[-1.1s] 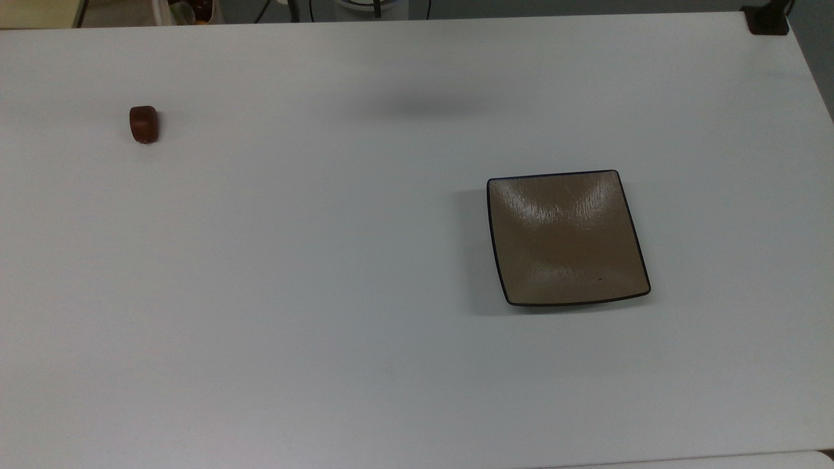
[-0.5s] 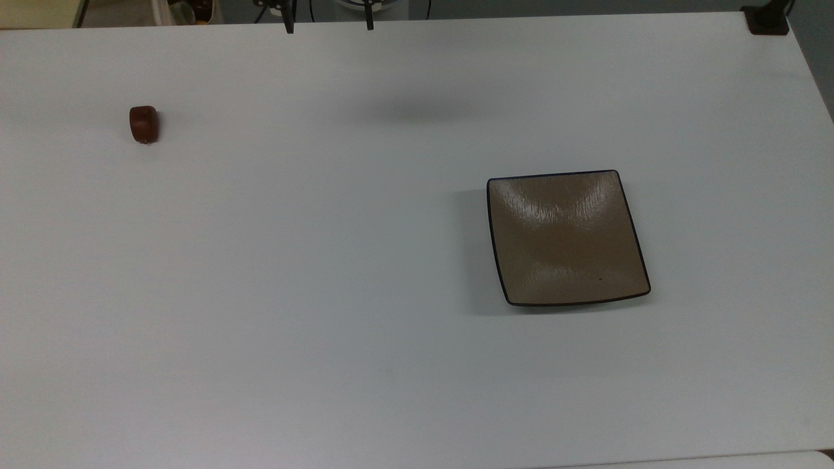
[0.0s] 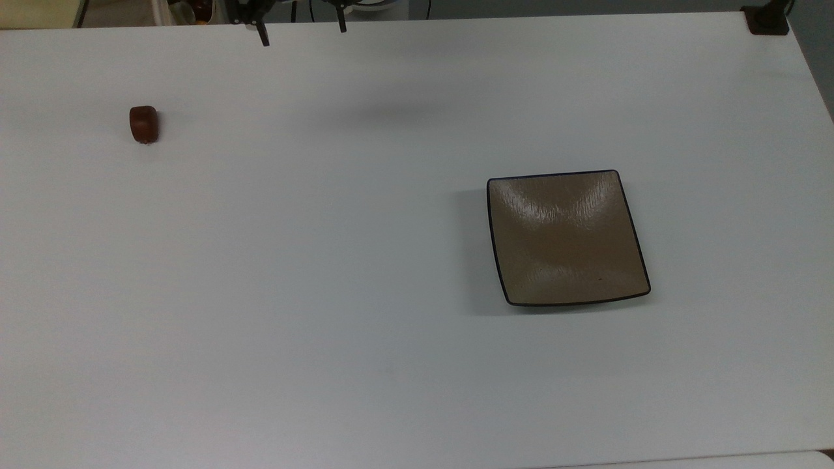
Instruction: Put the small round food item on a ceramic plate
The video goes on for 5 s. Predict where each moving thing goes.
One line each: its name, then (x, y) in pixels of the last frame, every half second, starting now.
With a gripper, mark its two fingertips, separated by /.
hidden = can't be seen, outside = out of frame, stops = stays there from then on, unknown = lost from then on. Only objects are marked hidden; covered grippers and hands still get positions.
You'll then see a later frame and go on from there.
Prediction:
small reddish-brown food item: (145, 124) (145, 124) (145, 124) (145, 124) (145, 124) (145, 124) (146, 124) (149, 119) (160, 87) (202, 37) (288, 36)
gripper: (269, 43)/(339, 31) (192, 52)/(262, 47) (150, 83)/(215, 81) (127, 107)/(186, 104) (118, 120)/(174, 118) (122, 125)/(176, 123) (141, 129)/(164, 128) (147, 127)/(155, 127) (156, 91)/(164, 91) (196, 41)/(206, 39) (279, 43)/(290, 40)

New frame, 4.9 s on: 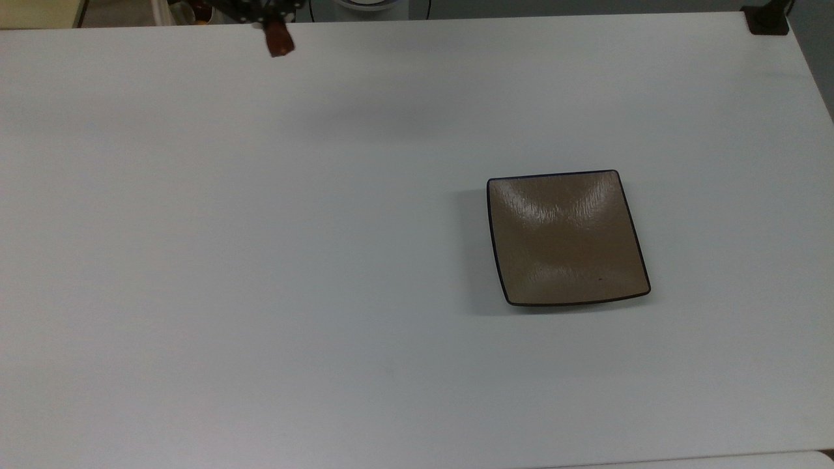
small reddish-brown food item: (278, 35) (377, 44) (464, 93) (532, 151) (563, 200) (566, 230) (567, 249) stops
gripper: (267, 43)/(279, 40) (371, 52)/(384, 48) (456, 97)/(471, 93) (528, 157)/(543, 154) (557, 207)/(572, 204) (558, 236)/(574, 233) (553, 248)/(582, 243) (535, 249)/(594, 240) (494, 218)/(562, 211) (346, 56)/(421, 63) (319, 26)/(392, 27)

